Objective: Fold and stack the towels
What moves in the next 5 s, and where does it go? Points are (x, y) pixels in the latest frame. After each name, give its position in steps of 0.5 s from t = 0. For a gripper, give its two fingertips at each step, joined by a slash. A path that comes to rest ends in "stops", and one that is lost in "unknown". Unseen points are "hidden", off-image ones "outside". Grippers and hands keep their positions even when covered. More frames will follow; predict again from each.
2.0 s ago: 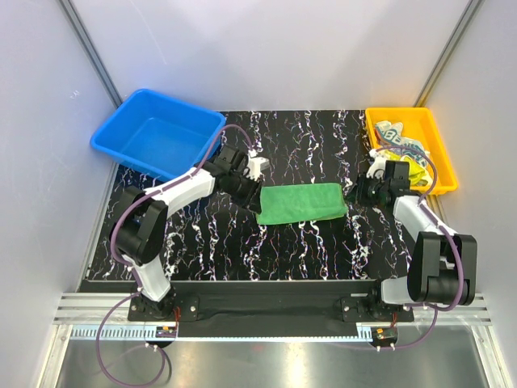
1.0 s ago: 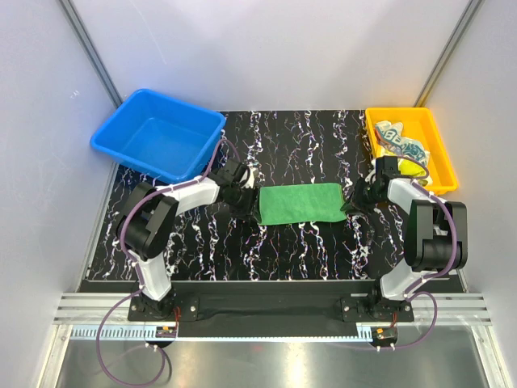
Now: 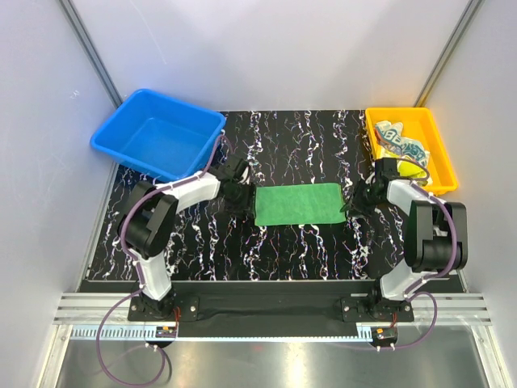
green towel: (300, 204) (300, 204) (298, 204) (274, 202) (242, 187) (213, 164) (187, 147) (173, 147) (166, 145) stops
robot's left gripper: (242, 216)/(255, 216) (252, 205)/(264, 204) (264, 205)/(264, 205) (241, 194)/(241, 194) (200, 161)/(200, 161) (164, 130)/(164, 130) (151, 124)/(151, 124) (154, 136)/(154, 136) (132, 124)/(150, 126) (204, 102)/(234, 106) (241, 183)/(264, 192)
robot's right gripper: (342, 210)/(348, 214) (343, 199)/(351, 204) (342, 195)/(351, 200) (341, 191)/(350, 196) (340, 187)/(348, 191) (338, 182)/(347, 187) (332, 188)/(340, 192) (333, 185)/(341, 189) (326, 186)/(340, 192) (360, 124)/(385, 135) (396, 153)/(413, 164)

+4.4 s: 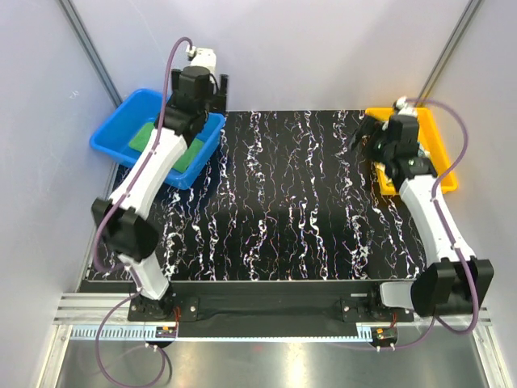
yellow crocodile towel: (406, 168) (406, 168) (370, 179) (335, 189) (302, 209) (296, 217) stops
robot's left gripper: (185, 96)/(215, 98) (239, 178)/(263, 187) (241, 179)/(264, 190) (227, 166)/(252, 176) (219, 183)/(245, 191) (239, 202)/(259, 207) (233, 222)/(253, 223) (230, 212)/(250, 213) (228, 215)/(248, 216) (229, 231)/(248, 231) (244, 240)/(260, 241)
robot's right gripper: (349, 140)/(373, 151) (392, 147)/(411, 158) (414, 146)/(414, 146) (396, 83)/(396, 83) (331, 219)/(337, 223) (336, 188)/(344, 192) (276, 164)/(284, 163) (266, 186)/(273, 182) (265, 191)/(269, 187) (275, 190)/(275, 190) (286, 193)/(286, 193)

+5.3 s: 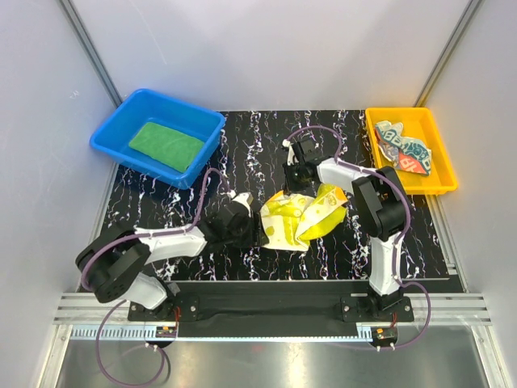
yellow crocodile towel: (300, 218) (300, 214) (290, 184) (281, 198) (262, 245) (261, 248) (260, 248) (260, 247) (264, 235) (283, 214) (307, 212)
robot's left gripper: (254, 241)/(268, 241) (266, 236)/(266, 236) (255, 180)/(255, 180) (257, 180)/(257, 180) (260, 197)/(260, 197) (251, 216)/(251, 216) (248, 218)/(248, 218) (247, 220)/(247, 220) (248, 213)/(248, 213) (249, 175)/(249, 175) (264, 203)/(264, 203)
robot's right gripper: (286, 193)/(286, 193) (292, 195)/(292, 195) (313, 150)/(313, 150) (385, 165)/(385, 165) (321, 186)/(327, 184) (300, 218)/(311, 219) (293, 223)/(304, 224) (297, 221)/(298, 221) (301, 210)/(301, 210) (336, 163)/(336, 163) (358, 188)/(358, 188)

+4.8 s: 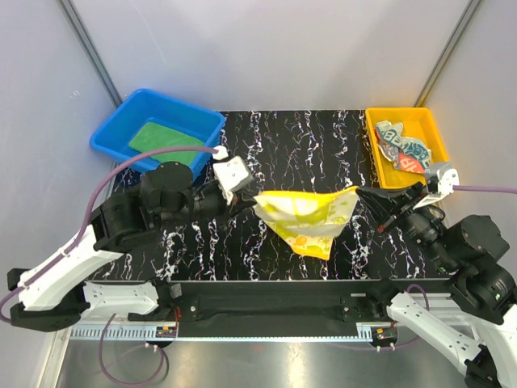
yellow crocodile towel: (308, 218) (304, 199) (289, 170) (295, 155) (315, 194) (309, 210) (288, 195) (288, 198) (289, 212) (289, 217) (288, 217)
robot's left gripper: (258, 200)/(258, 200) (261, 148)/(261, 148) (257, 111)/(257, 111) (266, 124)/(266, 124) (268, 156)/(268, 156) (263, 133)/(263, 133) (257, 142)/(257, 142) (256, 142)/(256, 142) (257, 175)/(257, 175) (246, 204)/(256, 213) (240, 213)/(254, 214)
robot's right gripper: (358, 185)/(358, 185) (355, 135)/(355, 135) (326, 107)/(326, 107) (330, 105)/(330, 105) (380, 141)/(380, 141) (346, 113)/(346, 113) (319, 126)/(319, 126) (322, 136)/(322, 136) (320, 165)/(320, 165) (317, 205)/(317, 205) (317, 217)/(317, 217)

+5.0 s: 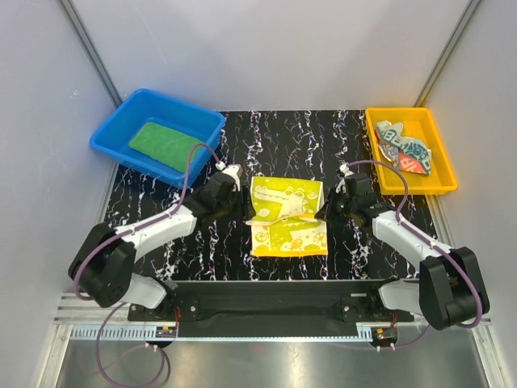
robot's left gripper: (241, 212)/(255, 213) (244, 221)/(252, 219) (249, 219)/(250, 219) (245, 221)/(245, 221) (255, 225)/(255, 225) (252, 244)/(252, 244) (254, 251)/(254, 251) (252, 252)/(252, 252) (251, 249)/(251, 249) stops
robot's right gripper: (316, 216)/(316, 216) (317, 218)/(317, 218) (317, 219)/(317, 219) (319, 215)/(319, 215) (329, 213)/(329, 213) (329, 231)/(329, 231) (330, 235)/(336, 238) (328, 239)/(333, 242) (324, 247)/(327, 249) stops

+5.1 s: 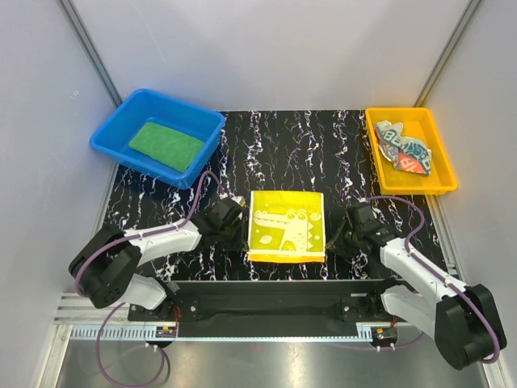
robot's left gripper: (248, 249)/(248, 249) (248, 248)/(248, 248) (249, 246)/(249, 246) (251, 237)/(251, 237) (247, 253)/(247, 253) (248, 252)/(248, 252) (248, 252)/(248, 252) (250, 243)/(250, 243) (245, 266)/(245, 266) (244, 244)/(247, 244) (251, 212)/(253, 212)
robot's right gripper: (327, 247)/(330, 249) (324, 252)/(326, 253) (325, 250)/(325, 250) (325, 232)/(325, 232) (324, 250)/(328, 252) (319, 254)/(322, 255) (322, 252)/(322, 252) (322, 237)/(322, 237) (325, 260)/(325, 260) (321, 252)/(324, 253) (315, 250)/(316, 251)

